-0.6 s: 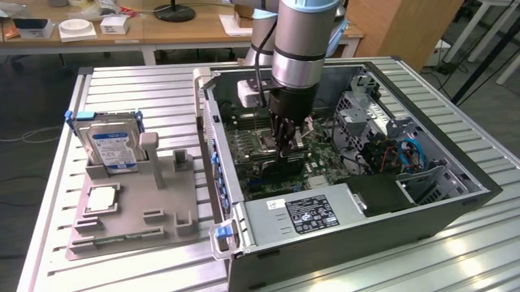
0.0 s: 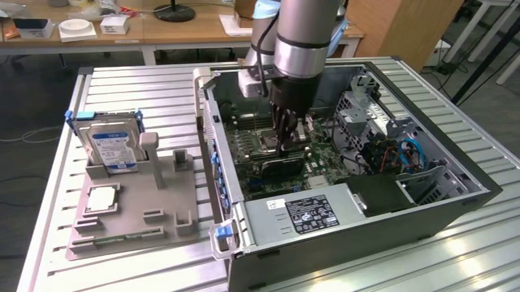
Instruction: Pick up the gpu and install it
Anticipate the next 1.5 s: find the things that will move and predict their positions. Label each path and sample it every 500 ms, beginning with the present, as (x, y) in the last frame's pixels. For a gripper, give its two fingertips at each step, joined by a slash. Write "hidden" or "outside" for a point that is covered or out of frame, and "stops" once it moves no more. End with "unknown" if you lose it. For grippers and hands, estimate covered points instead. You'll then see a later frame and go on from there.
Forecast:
gripper: (282, 155)/(282, 155) (284, 147)/(284, 148) (286, 141)/(286, 141) (285, 141)/(285, 141)

